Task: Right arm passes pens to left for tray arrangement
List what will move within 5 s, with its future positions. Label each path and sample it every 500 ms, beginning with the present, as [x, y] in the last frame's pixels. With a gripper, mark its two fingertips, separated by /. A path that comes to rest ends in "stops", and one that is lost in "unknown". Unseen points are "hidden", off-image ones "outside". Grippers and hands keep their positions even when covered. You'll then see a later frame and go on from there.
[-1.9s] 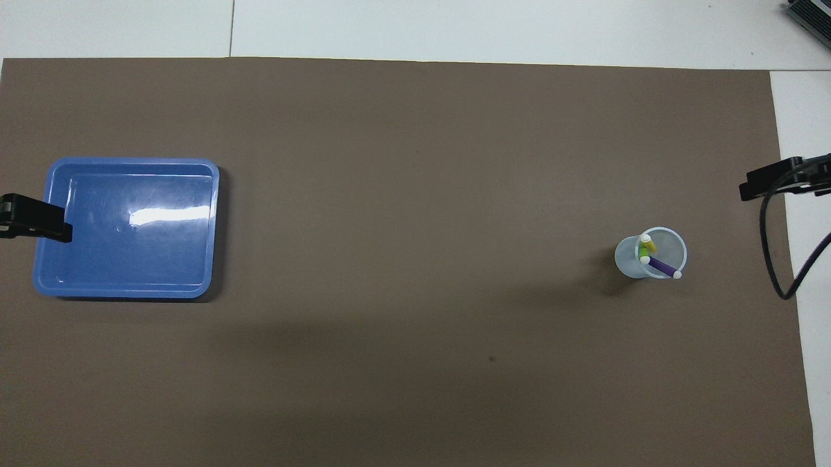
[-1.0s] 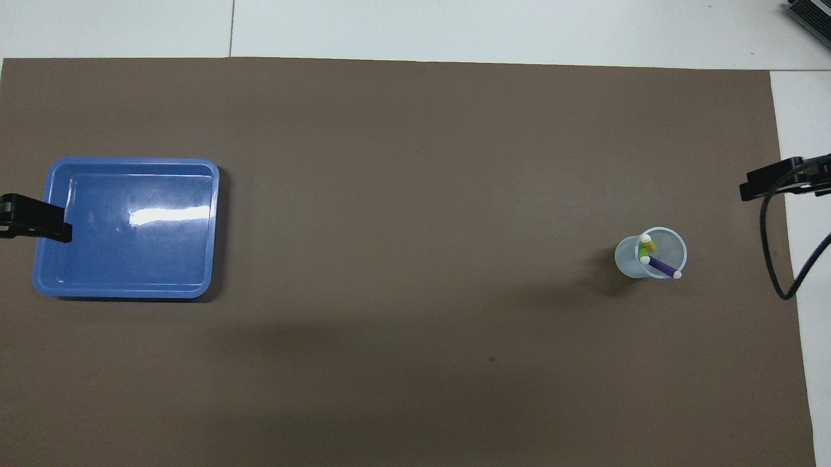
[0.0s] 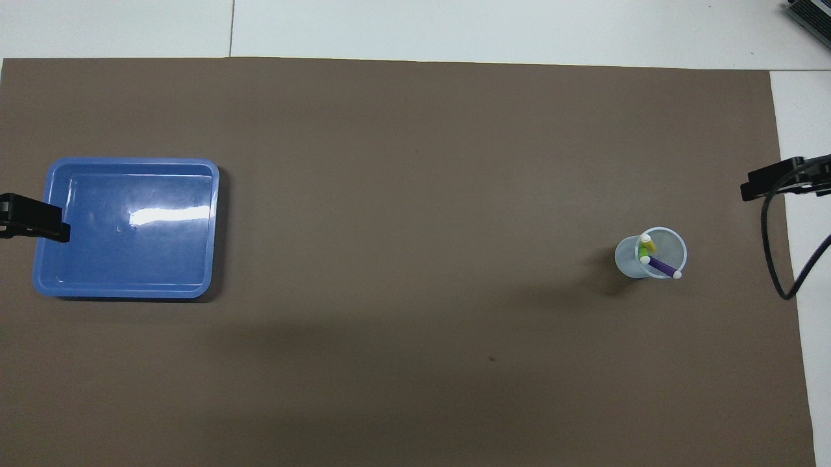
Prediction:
robot's right gripper: [817, 188]/[748, 193] [817, 188]/[749, 193] [817, 188]/[749, 193] [817, 188]/[749, 193] [817, 188]/[749, 193] [817, 188]/[749, 193] [817, 188]/[749, 193] [815, 189]/[747, 194] [791, 199]/[725, 204] [741, 212]/[680, 219] [710, 214]/[653, 221]

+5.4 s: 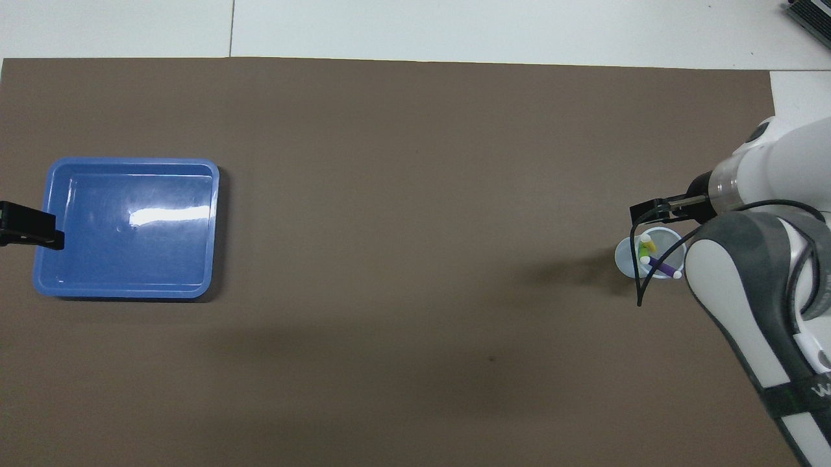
robot's right gripper: [690, 212]/[636, 218] [673, 212]/[621, 219] [676, 223]/[625, 230] [676, 229]/[629, 236] [679, 226]/[632, 234] [677, 230]/[632, 238] [670, 232]/[637, 238] [669, 232]/[637, 238] [663, 233]/[640, 238] [655, 234]/[639, 237] [653, 233]/[643, 235]

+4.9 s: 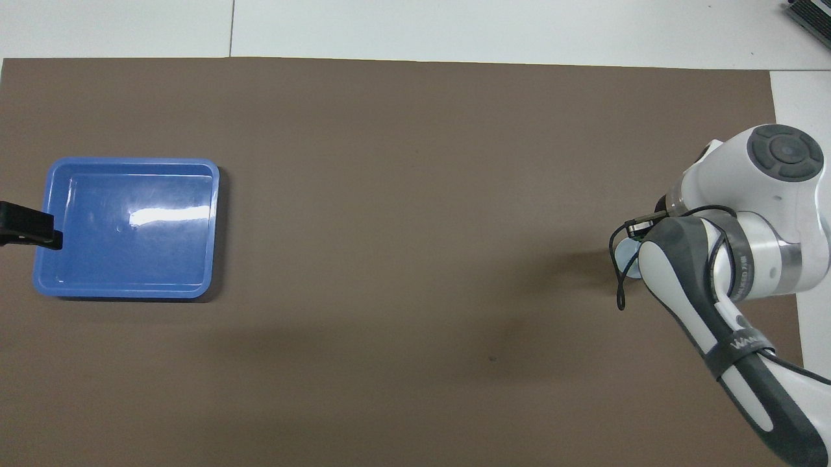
yellow pen: hidden hidden hidden [666, 256] [685, 259] [693, 263] [665, 264] [619, 263] [574, 261] [528, 265] [490, 265]
green pen: hidden hidden [648, 254] [658, 253] [663, 256] stops
robot's left gripper: [53, 240]/outside [53, 240]/outside [53, 240]/outside [53, 241]/outside [54, 241]/outside [54, 245]/outside [56, 248]/outside [108, 247]/[41, 287] [187, 240]/[146, 300] [291, 248]/[280, 317] [355, 258]/[366, 327]
robot's right gripper: [653, 234]/[642, 236] [653, 233]/[643, 235] [660, 236]/[650, 238] [679, 235]/[668, 237] [703, 238]/[691, 240] [720, 239]/[708, 241] [692, 241]/[681, 241] [650, 238]/[641, 238] [608, 238]/[600, 238] [561, 243]/[554, 242] [529, 244]/[524, 243]

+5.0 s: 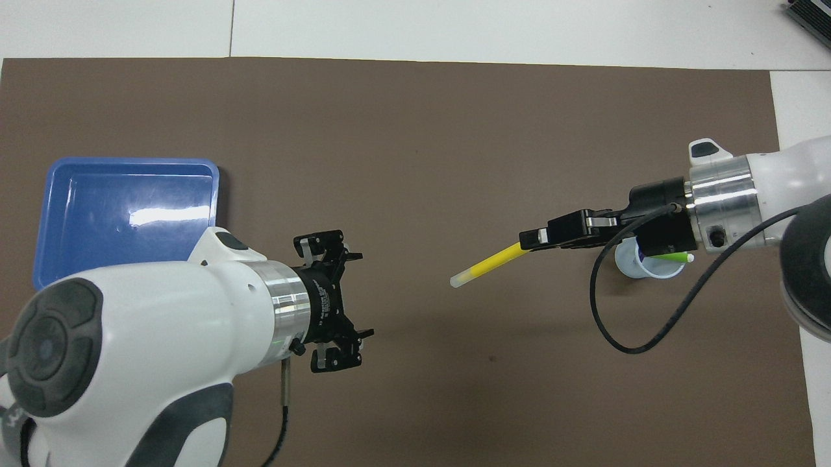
yellow pen: [490, 265] [448, 261] [425, 271] [424, 272] [423, 272] [425, 273] [429, 277] [432, 277] [424, 277] [366, 267] [266, 255]
robot's left gripper: [356, 258]/[367, 327] [381, 243]/[415, 306] [412, 256]/[447, 318] [418, 258]/[449, 319] [422, 260]/[447, 311] [426, 265]/[442, 297] [426, 268]/[433, 280] [427, 268]/[433, 281] [426, 274]/[431, 287] [360, 257]/[360, 271] [262, 242]/[258, 253]
robot's right gripper: [529, 244]/[523, 243] [489, 242]/[485, 242] [467, 252]/[462, 252] [465, 253]/[460, 253] [465, 253]/[460, 253] [465, 253]/[460, 254] [466, 255]/[461, 256] [467, 255]/[461, 255] [480, 253]/[460, 254] [513, 255]/[481, 263] [562, 247]/[526, 264]

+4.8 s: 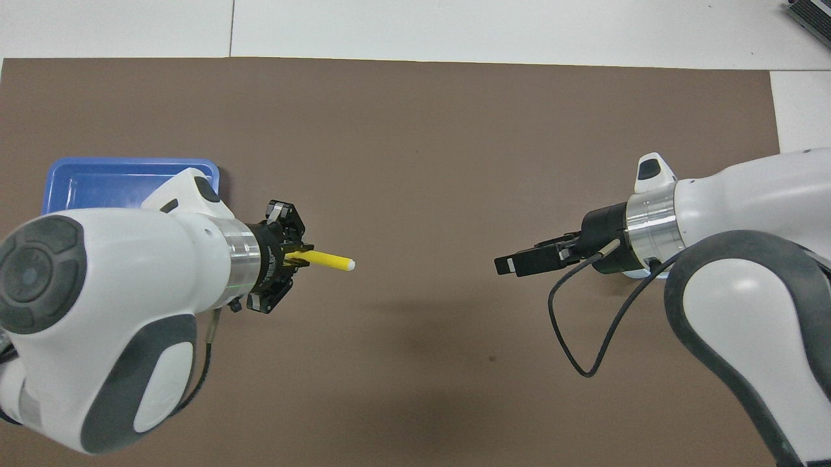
yellow pen: [314, 257] [197, 253] [135, 258] [144, 241] [158, 237] [170, 232] [182, 227] stops
robot's left gripper: [305, 245]/[303, 258] [197, 239]/[189, 249] [141, 251]/[130, 253] [150, 235]/[140, 236] [163, 231]/[154, 232] [173, 222]/[163, 223] [187, 220]/[170, 222] [200, 216]/[153, 222] [190, 208]/[142, 215] [153, 212]/[94, 220] [138, 224]/[77, 238]
robot's right gripper: [537, 253]/[501, 266] [602, 240]/[562, 261] [650, 228]/[609, 255] [671, 214]/[630, 244] [679, 201]/[637, 227] [678, 205]/[635, 220] [667, 211]/[626, 225] [667, 222]/[630, 236] [656, 227]/[636, 234] [651, 229]/[641, 232] [652, 232]/[644, 235]

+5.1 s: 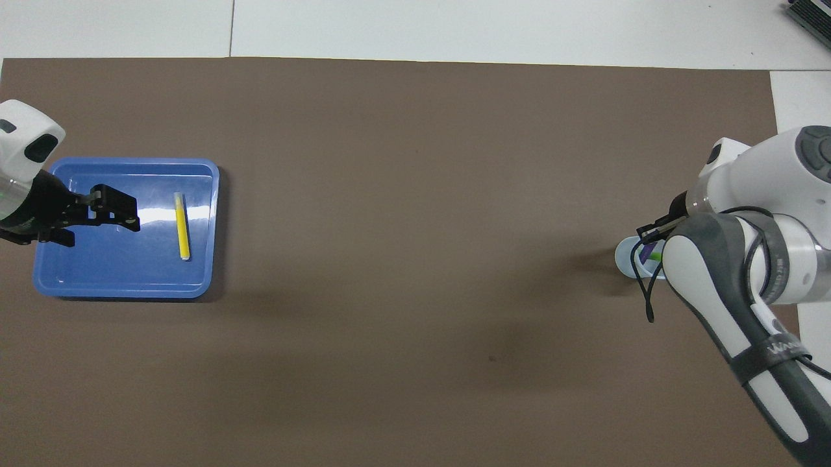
purple pen: [649, 248] [665, 254] [684, 263] [702, 267] [649, 267] [591, 265] [544, 265] [491, 267] [476, 268] [465, 270] [464, 271]
robot's left gripper: [133, 223]/[71, 238] [118, 227]/[53, 243] [107, 256]/[38, 279] [126, 267]/[59, 295] [175, 262]/[119, 306] [244, 243]/[208, 305] [329, 227]/[329, 296] [389, 229]/[412, 297] [426, 234]/[467, 294] [449, 235]/[483, 295] [452, 238]/[483, 292]
robot's right gripper: [655, 234]/[646, 237] [675, 235]/[666, 238] [699, 241]/[690, 245] [722, 242]/[711, 246] [674, 243]/[665, 247] [622, 240]/[615, 242] [579, 241]/[574, 242] [529, 242]/[525, 243] [516, 243]/[512, 244] [502, 245]/[498, 246] [500, 245]/[496, 247]

